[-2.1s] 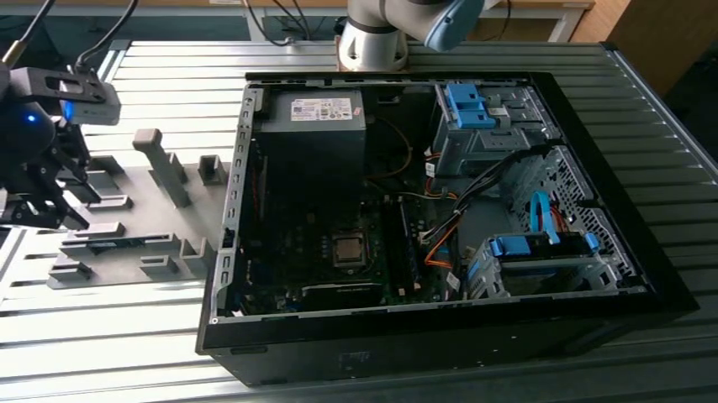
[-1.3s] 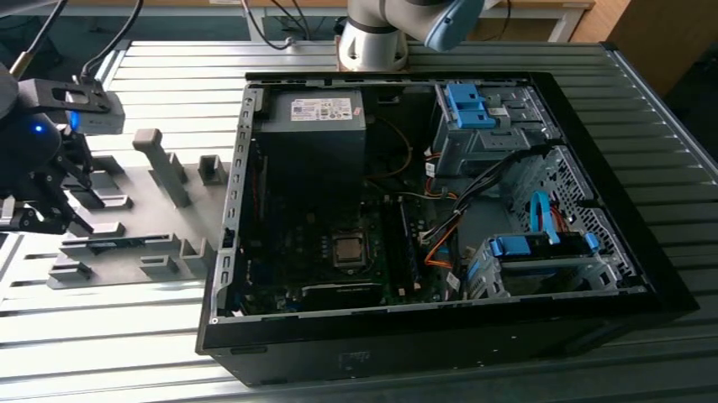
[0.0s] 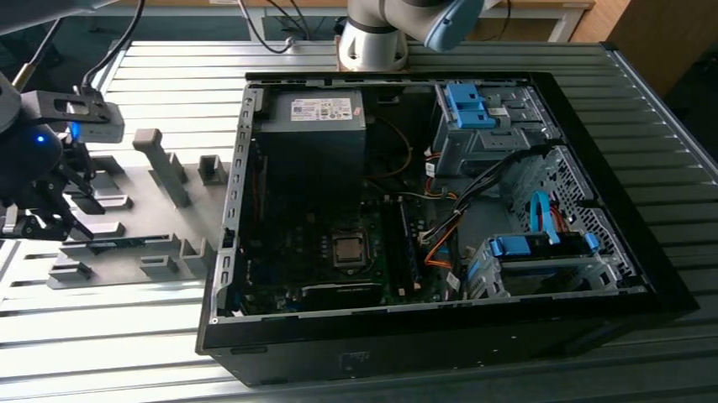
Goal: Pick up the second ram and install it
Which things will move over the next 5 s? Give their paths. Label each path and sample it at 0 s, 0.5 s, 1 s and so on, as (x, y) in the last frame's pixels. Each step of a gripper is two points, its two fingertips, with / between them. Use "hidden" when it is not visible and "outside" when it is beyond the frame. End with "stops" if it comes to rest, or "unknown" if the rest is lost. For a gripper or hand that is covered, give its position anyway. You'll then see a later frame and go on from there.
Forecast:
gripper: (98, 225)/(88, 249) (98, 226)/(89, 250) (101, 230)/(92, 254) (104, 233)/(94, 257) (104, 233)/(94, 257) (105, 235)/(96, 258) (108, 238)/(99, 261) stops

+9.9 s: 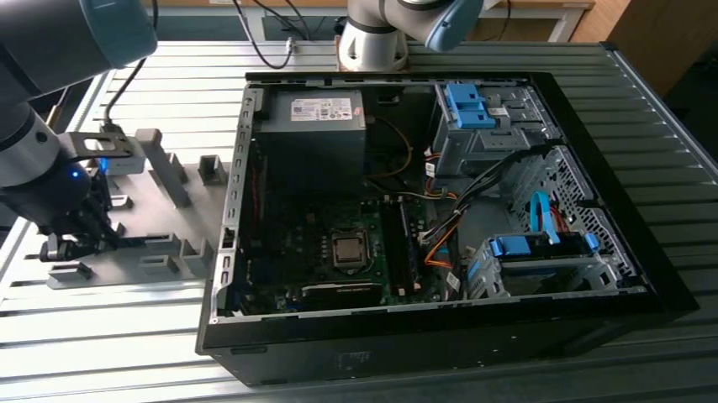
RAM stick: (117, 243) (117, 243) (116, 244) (116, 244) (116, 244) (116, 244) (114, 243) (112, 240) (108, 237) (103, 233) (99, 228)
gripper: (114, 251)/(112, 259) (115, 252)/(112, 259) (114, 253)/(113, 258) (114, 254)/(113, 256) (114, 254)/(113, 256) (114, 254)/(113, 256) (113, 253)/(112, 256) (111, 251)/(110, 253) (107, 248)/(107, 250) (103, 244)/(102, 247) (98, 239)/(97, 242)

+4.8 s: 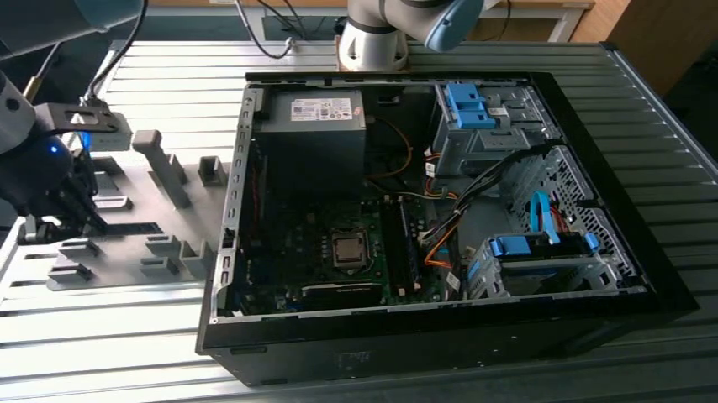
RAM stick: (101, 231) (95, 223) (88, 215) (79, 205) (70, 195) (58, 183) (45, 169) (29, 154) (14, 138) (3, 123) (1, 119)
gripper: (100, 241)/(99, 244) (94, 235)/(93, 238) (86, 228)/(85, 231) (76, 219)/(75, 222) (66, 209)/(64, 212) (54, 199)/(53, 202) (41, 186)/(39, 189) (26, 173)/(25, 176) (10, 157)/(8, 161) outside outside

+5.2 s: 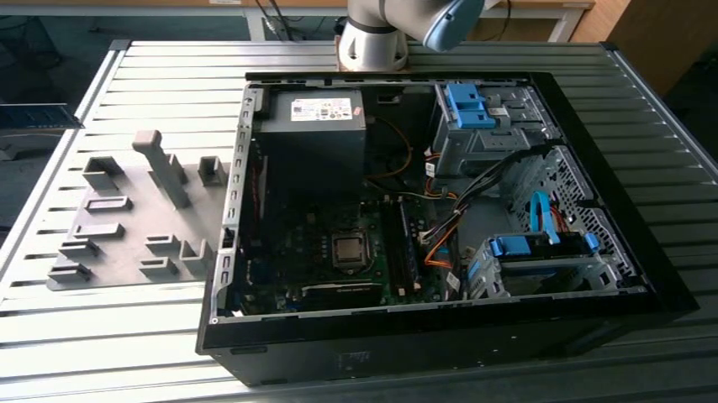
RAM stick: (0, 118) (3, 117) (9, 116) (31, 116) (52, 116) (73, 116) (93, 115) (113, 115) (133, 114) (153, 113) (172, 113)
gripper: outside outside (5, 138)/(4, 141) (28, 137)/(26, 140) (49, 136)/(47, 139) (70, 135)/(68, 139) (89, 135)/(88, 138) (109, 134)/(108, 137) (128, 133)/(127, 136) (148, 133)/(147, 136) (167, 132)/(166, 135)

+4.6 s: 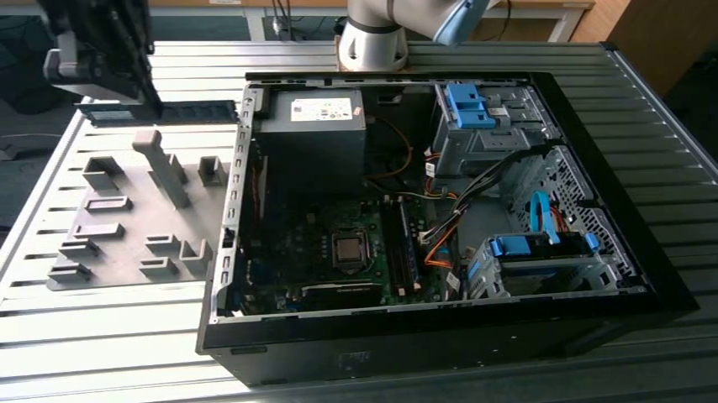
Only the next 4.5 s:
RAM stick: (157, 113) (175, 113) (194, 112) (212, 112) (228, 111) (245, 111) (260, 111) (276, 110) (292, 110) (308, 110)
gripper: (152, 132)/(151, 136) (170, 132)/(169, 135) (188, 131)/(187, 134) (204, 131)/(204, 134) (220, 130)/(220, 133) (237, 129)/(236, 132) (254, 129)/(253, 132) (269, 128)/(269, 131) (283, 128)/(283, 131) (297, 127)/(297, 130)

